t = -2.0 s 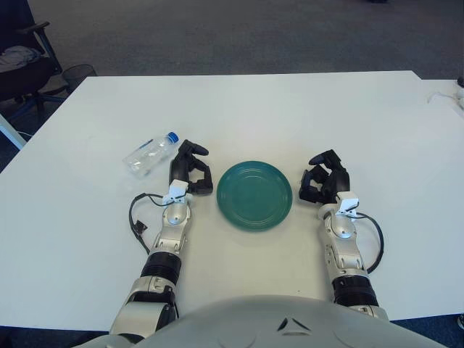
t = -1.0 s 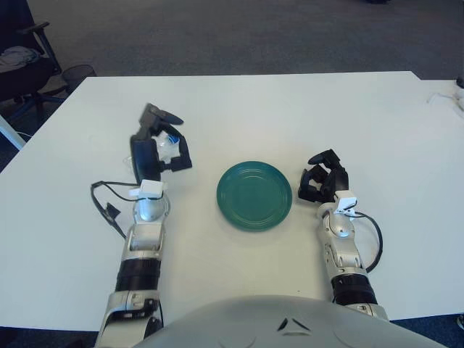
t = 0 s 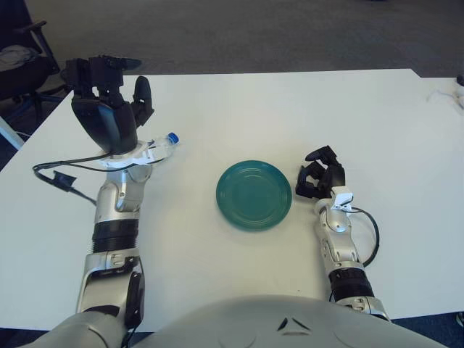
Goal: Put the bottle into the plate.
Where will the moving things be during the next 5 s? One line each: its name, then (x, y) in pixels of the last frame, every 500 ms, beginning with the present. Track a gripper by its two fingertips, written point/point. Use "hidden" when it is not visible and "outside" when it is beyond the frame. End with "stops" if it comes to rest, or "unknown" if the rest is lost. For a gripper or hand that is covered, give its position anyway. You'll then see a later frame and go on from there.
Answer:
left gripper: (142, 76)/(141, 63) (160, 103)/(139, 60) (163, 132)/(151, 95) (154, 137)/(156, 107) (144, 122)/(138, 100) (144, 134)/(136, 116) (154, 133)/(146, 115) (156, 140)/(144, 122) (158, 137)/(143, 119) (157, 138)/(142, 120) (160, 142)/(145, 125)
right gripper: (302, 167)/(305, 159) (299, 166)/(302, 159) (299, 165)/(301, 158) (294, 162)/(297, 154) (294, 159)/(295, 152) stops

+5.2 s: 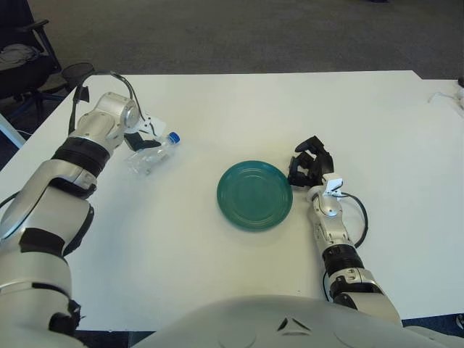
clear plastic bottle with blue cap: (151, 154) (152, 154) (152, 154) (151, 155) (149, 155) (131, 151) (125, 150) (122, 150) (124, 148) (136, 146) (142, 146)
left gripper: (161, 144)/(146, 127) (165, 146)/(150, 130) (168, 148)/(154, 133) (169, 149)/(154, 134) (170, 152)/(156, 136) (154, 154)/(141, 136) (146, 159)/(138, 137) (142, 161)/(142, 138) (145, 159)/(148, 138) (150, 156)/(158, 138) (157, 156)/(167, 139)

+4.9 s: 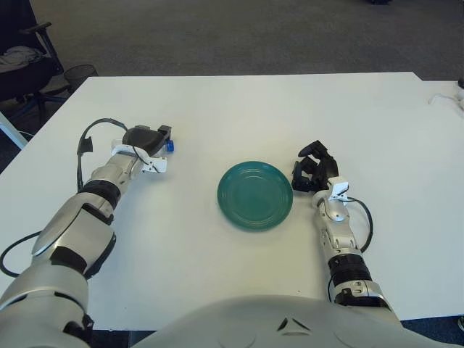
clear plastic bottle with blue cap: (141, 146) (147, 143) (158, 123) (172, 94) (182, 80) (219, 100) (243, 137) (245, 160) (246, 163) (246, 158) (250, 156)
left gripper: (156, 156)/(166, 139) (160, 154)/(172, 139) (172, 138)/(185, 123) (186, 114)/(200, 99) (198, 108)/(215, 88) (228, 128)/(250, 114) (242, 164)/(270, 156) (242, 186)/(270, 178) (241, 189)/(269, 182) (241, 185)/(269, 179) (247, 184)/(279, 171)

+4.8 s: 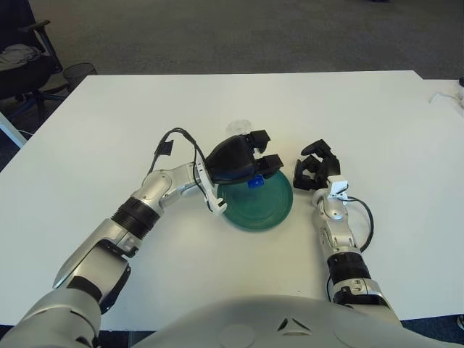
clear plastic bottle with blue cap: (246, 152) (254, 161) (267, 180) (272, 195) (266, 197) (262, 196) (264, 195) (267, 193) stops
left gripper: (241, 181)/(269, 174) (254, 189)/(291, 168) (260, 194)/(302, 163) (258, 197)/(302, 161) (255, 190)/(299, 152) (247, 153)/(277, 110) (225, 93)/(228, 53) (195, 80)/(192, 64) (191, 101)/(189, 94) (193, 123)/(193, 116) (194, 148)/(196, 142)

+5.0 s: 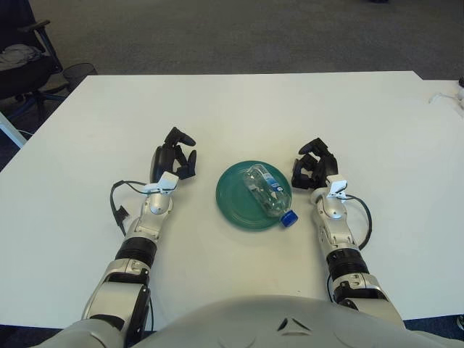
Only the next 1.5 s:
left gripper: (194, 150)/(196, 144) (202, 153)/(204, 147) (209, 154)/(210, 148) (212, 154)/(212, 148)

